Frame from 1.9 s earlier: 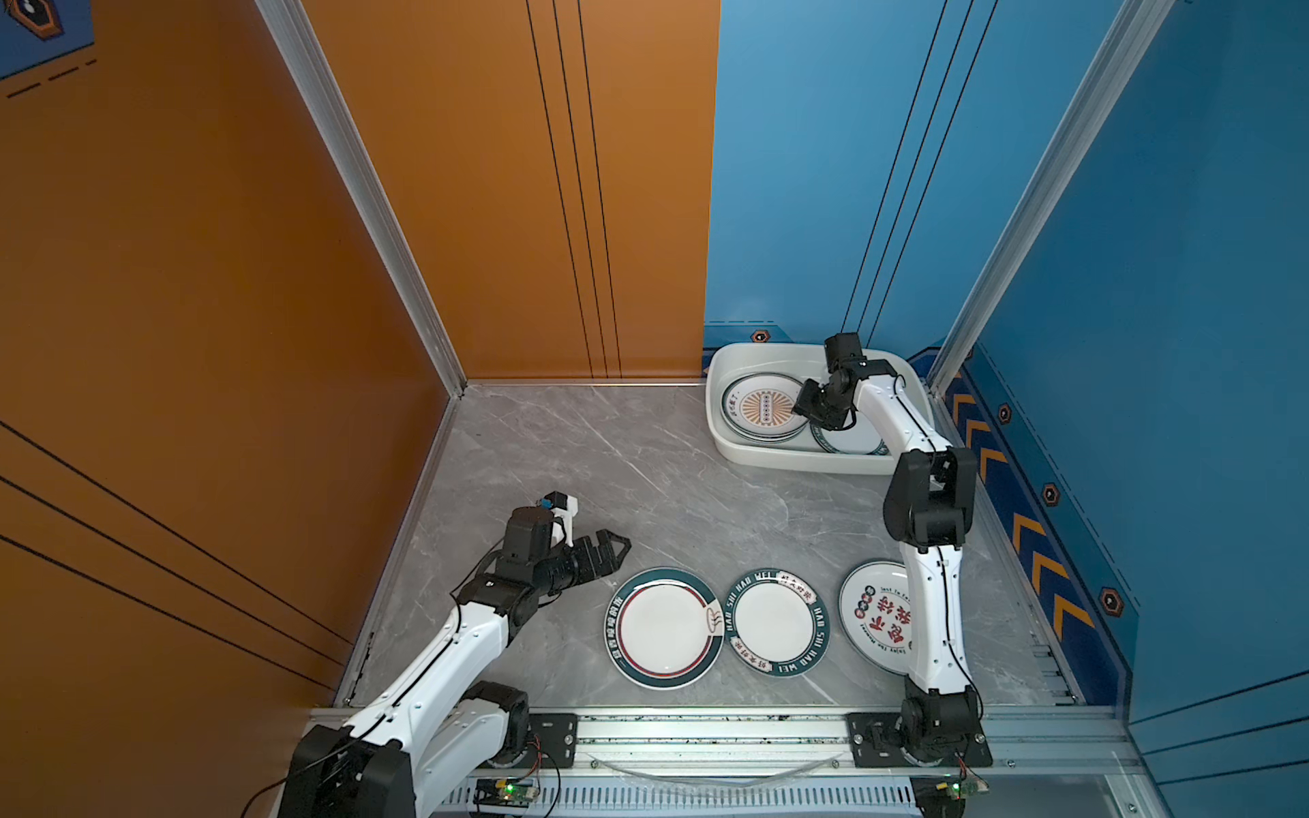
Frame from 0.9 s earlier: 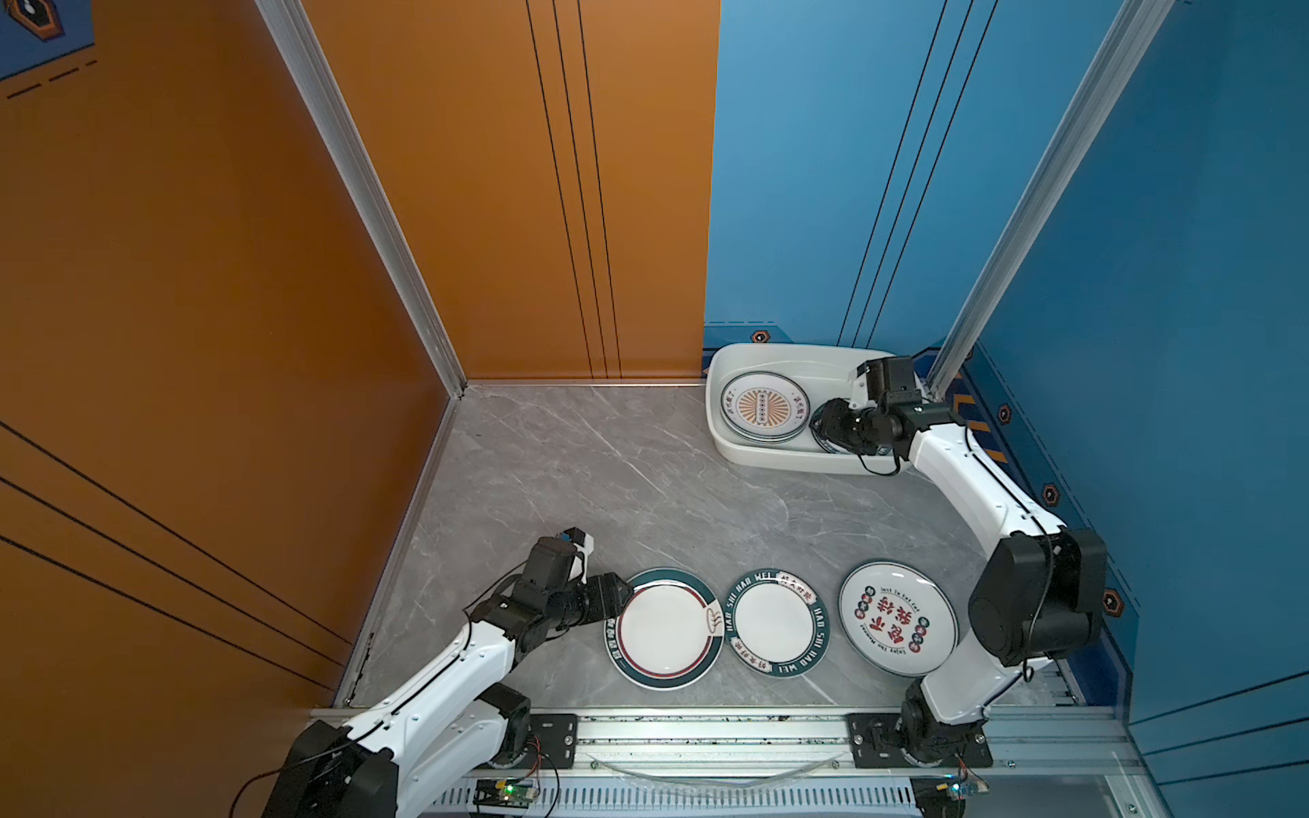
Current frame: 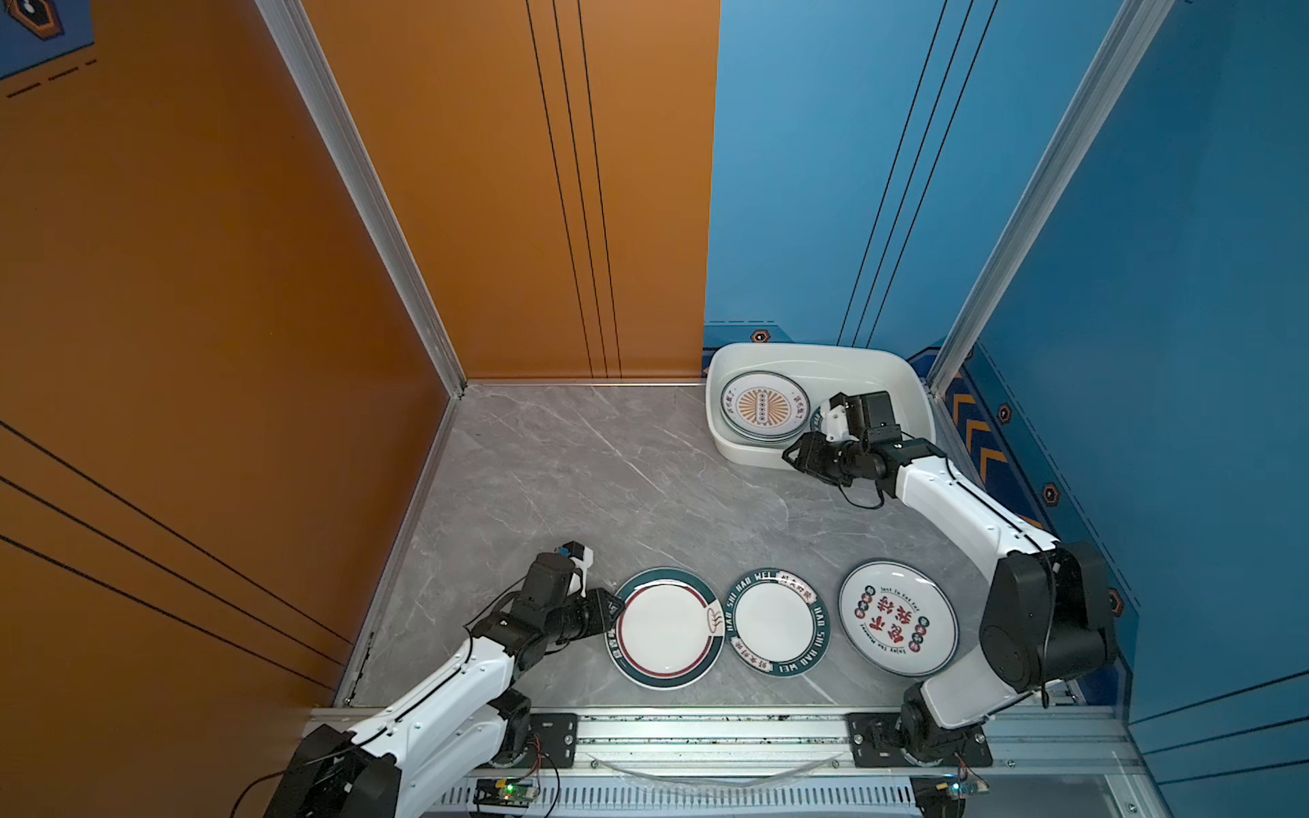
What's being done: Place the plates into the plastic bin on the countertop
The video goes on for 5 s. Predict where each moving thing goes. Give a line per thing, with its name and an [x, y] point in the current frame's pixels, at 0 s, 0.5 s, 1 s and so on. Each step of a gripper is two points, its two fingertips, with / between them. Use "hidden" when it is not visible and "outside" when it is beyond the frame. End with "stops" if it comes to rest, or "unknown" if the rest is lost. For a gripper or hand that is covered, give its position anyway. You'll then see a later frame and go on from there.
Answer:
green-rimmed plate with red ring: [665, 628] [675, 604] [663, 577] [651, 550] [660, 519] [672, 504] [688, 471] [703, 437] [741, 409] [775, 397] [774, 401]
robot's left gripper: [613, 609]/[625, 606] [623, 603]/[626, 602] [608, 590]/[610, 589] [598, 551]/[600, 550] [608, 521]/[610, 519] [622, 506]/[623, 505] [624, 507]/[634, 499] [614, 506]/[644, 489] [618, 527]/[648, 511] [622, 533]/[654, 519] [621, 536]/[654, 524]
robot's right gripper: [784, 455]/[802, 464] [782, 456]/[800, 465] [772, 466]/[789, 475] [727, 489]/[743, 496] [702, 501]/[717, 507] [698, 502]/[702, 505] [699, 499]/[701, 501] [716, 455]/[718, 457] [791, 388]/[793, 391] [796, 399]/[798, 402] [794, 401]/[798, 405]

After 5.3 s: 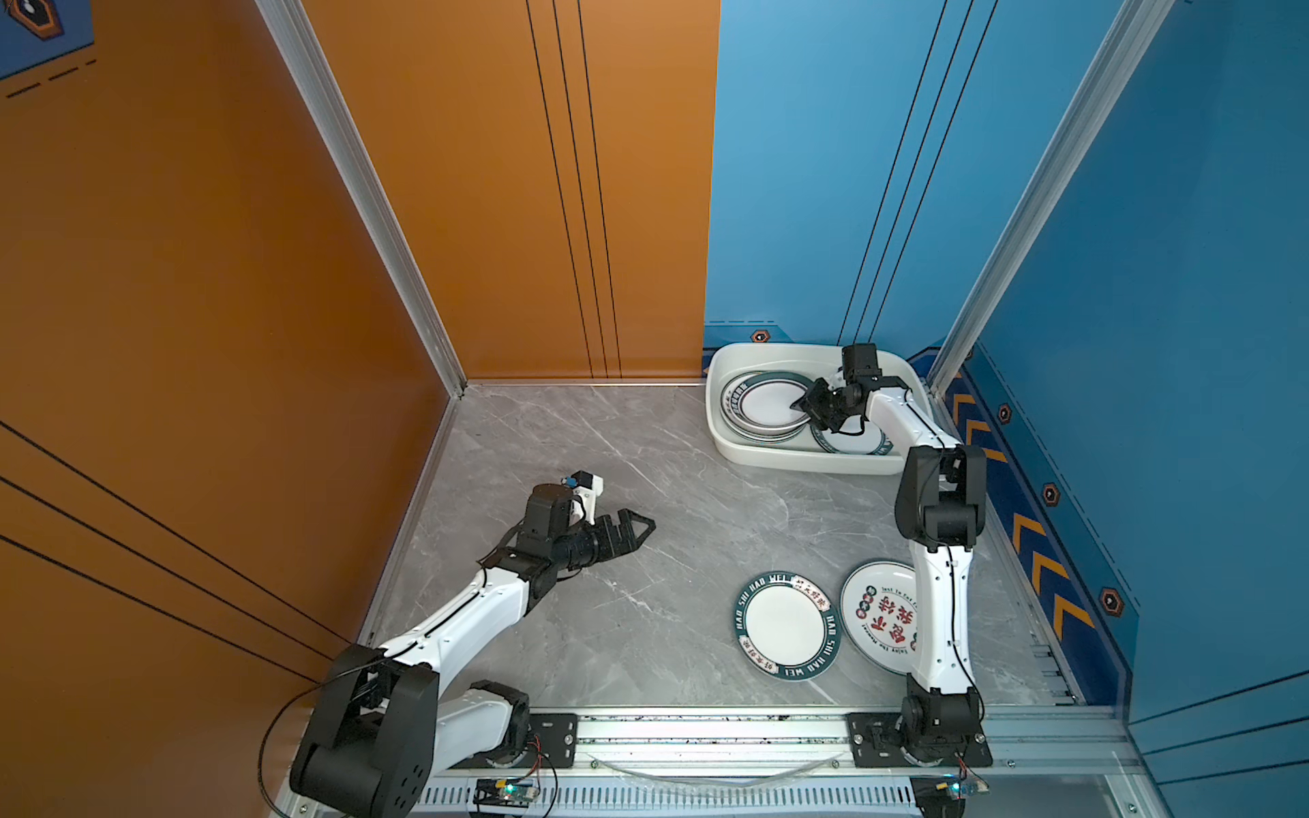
small plate with lettered green rim: [785, 624] [785, 624] [785, 624] [785, 624] [785, 624] [785, 624] [785, 624] [789, 626] [767, 609] [720, 567] [695, 536]
robot's left gripper: [621, 538]/[654, 526] [623, 544]/[658, 533] [624, 547]/[660, 537] [642, 559]/[680, 554] [689, 588]/[722, 590] [727, 595]/[743, 597] [743, 597]/[752, 598] [749, 600]/[752, 600] [728, 584]/[730, 584] [672, 555]/[673, 554] [650, 528]/[652, 527]
robot's right gripper: [792, 406]/[801, 416] [788, 410]/[801, 421] [794, 414]/[809, 424] [814, 402]/[831, 412] [834, 453]/[853, 463] [838, 466]/[856, 477] [840, 466]/[858, 477] [839, 466]/[857, 477] [837, 467]/[854, 478] [787, 476]/[803, 486] [737, 497]/[749, 506]

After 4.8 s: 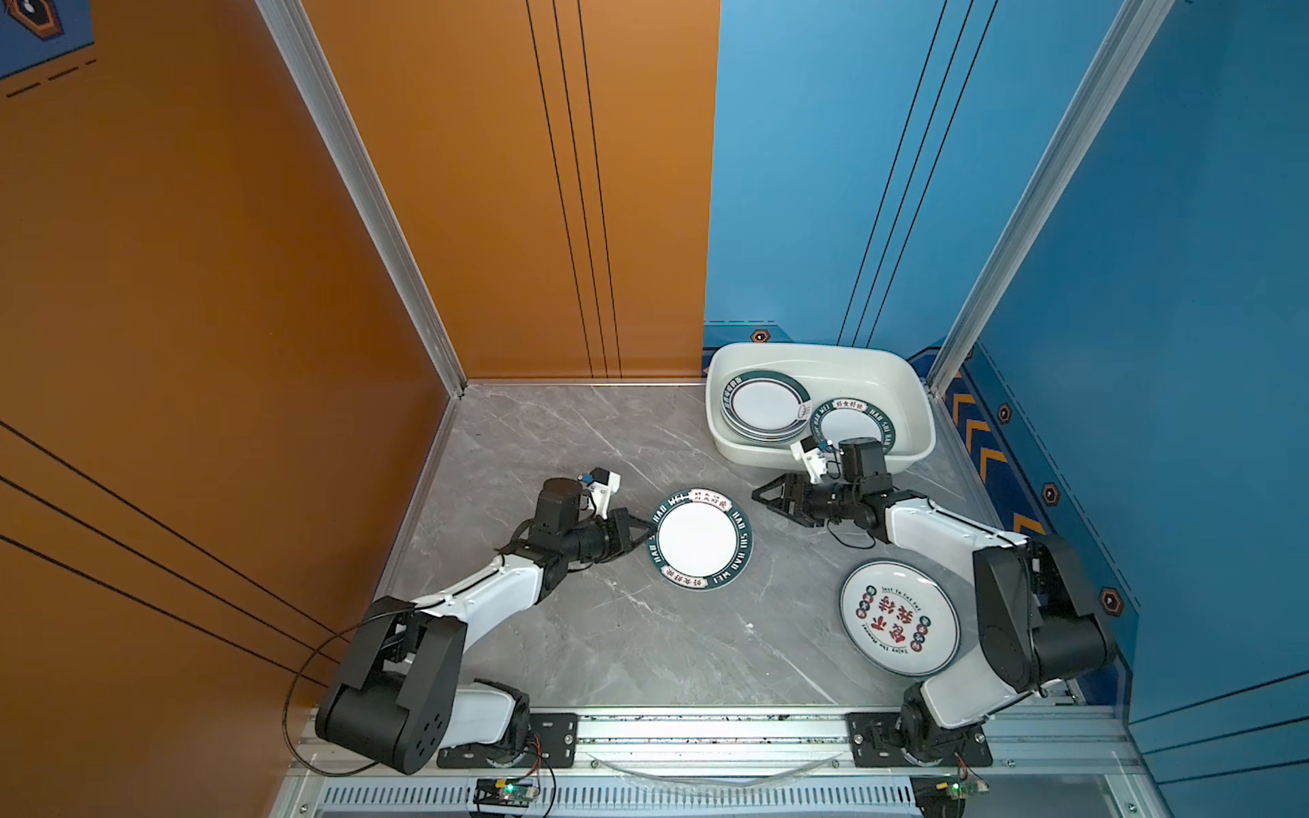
small plate with lettered green rim: [697, 538] [692, 534] [690, 529] [692, 518] [712, 475] [782, 425] [854, 408] [871, 420] [869, 426] [863, 429] [857, 429]
robot's left gripper: [656, 530]/[657, 530] [647, 527]/[649, 526] [648, 520]/[649, 518] [647, 518]/[648, 517] [624, 519]/[655, 507] [623, 530]/[656, 519] [658, 553]/[694, 549] [677, 558]/[713, 557] [681, 557]/[717, 556] stops
robot's right gripper: [754, 496]/[768, 505] [727, 499]/[737, 507] [717, 520]/[721, 524] [714, 516]/[715, 517] [731, 474]/[733, 475] [809, 416]/[811, 418] [878, 405]/[880, 407] [890, 421]/[892, 424] [887, 425]/[891, 429] [885, 430]/[897, 443] [891, 430]/[909, 446]

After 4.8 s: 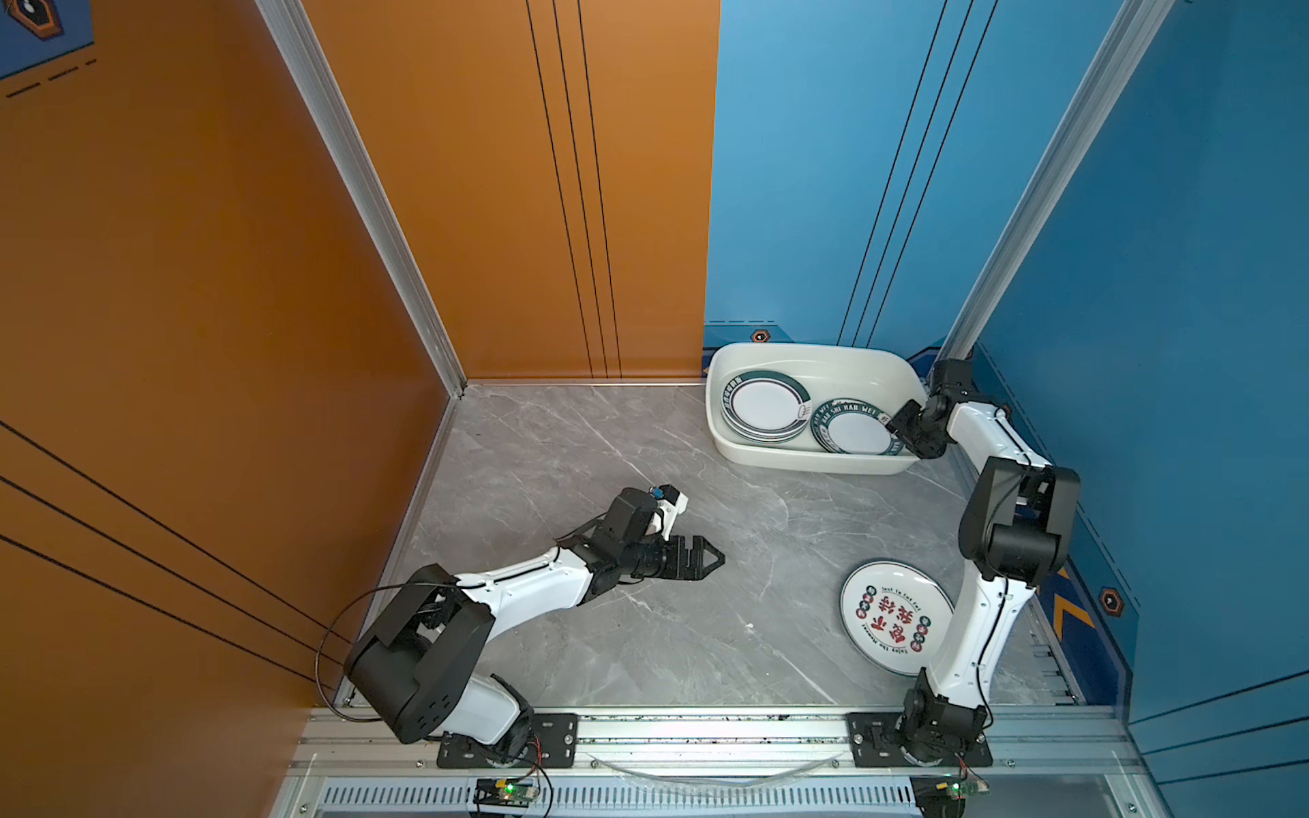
white plate with red characters: [898, 618] [898, 618] [898, 618] [898, 618] [898, 618] [884, 619] [813, 595] [746, 556] [713, 526] [717, 520] [715, 509]
robot's left gripper: [687, 560]/[724, 560] [710, 555]/[748, 558] [783, 571]/[821, 576] [829, 584]/[855, 586] [846, 594]/[856, 595] [844, 594]/[847, 594] [765, 571]/[767, 571] [690, 541]/[692, 540] [665, 523]/[667, 522] [668, 511]/[670, 510] [667, 507]/[671, 505]
robot's right gripper: [890, 429]/[907, 445] [893, 413]/[913, 427] [883, 453]/[907, 467] [882, 476]/[905, 490] [883, 474]/[906, 488] [881, 481]/[904, 495] [848, 473]/[870, 486] [790, 486]/[810, 497] [765, 491]/[781, 499] [750, 503]/[760, 508] [742, 509]/[744, 510]

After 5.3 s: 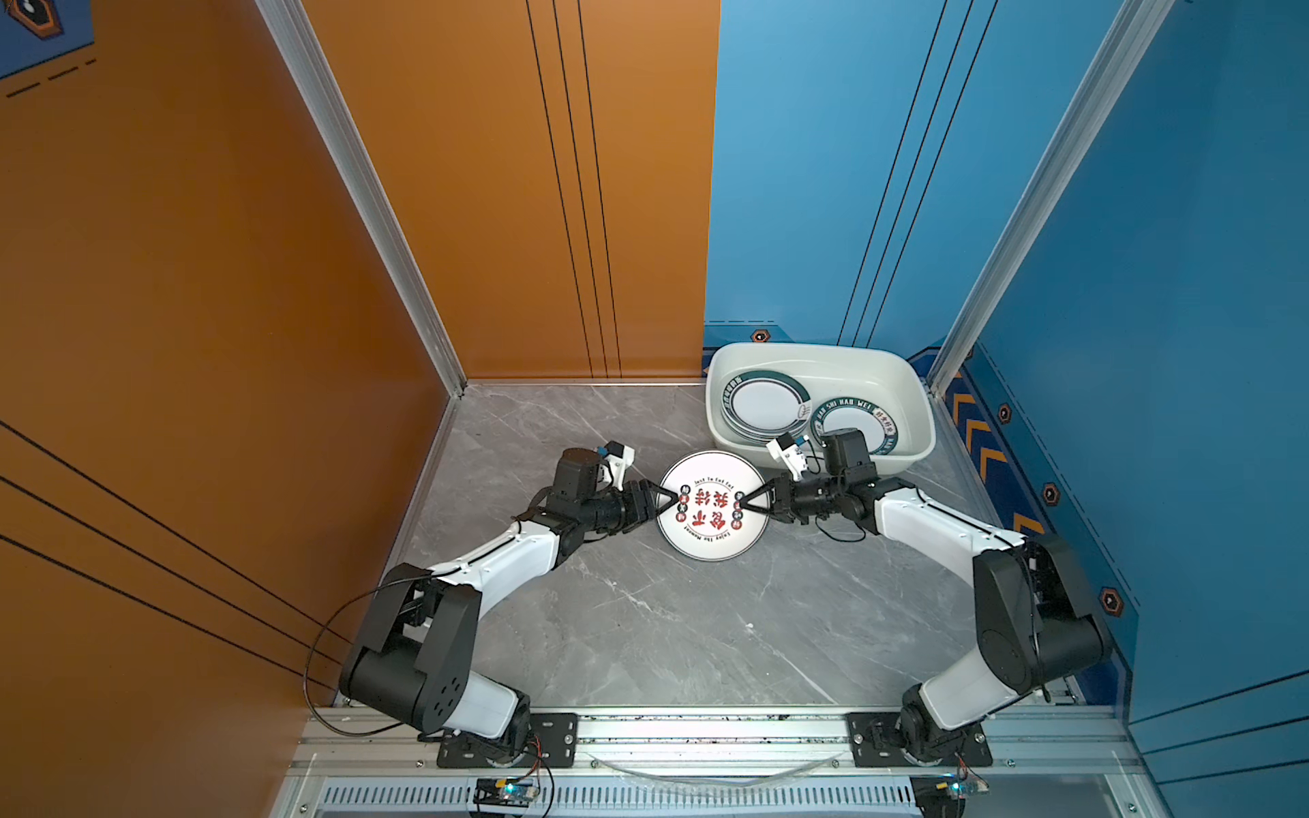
white plate with red characters: [712, 505] [749, 419] [775, 387] [775, 392] [774, 396] stops
robot's left gripper: [660, 509]/[678, 499] [635, 512]/[669, 501] [610, 522]/[645, 510] [601, 525]/[636, 512] [600, 525]/[635, 512] [600, 526]/[635, 512] [599, 526]/[634, 513] [534, 513]/[581, 499] [495, 513]/[547, 505] [498, 500]/[547, 491] [505, 495]/[555, 489]
robot's right gripper: [741, 504]/[743, 505] [780, 419]/[781, 421] [797, 394]/[799, 396] [795, 400]/[797, 402] [792, 396]/[801, 405] [792, 405]/[808, 415] [794, 411]/[812, 418] [837, 406]/[875, 415] [877, 514]/[919, 523] [868, 494]/[909, 503] [862, 488]/[913, 499]

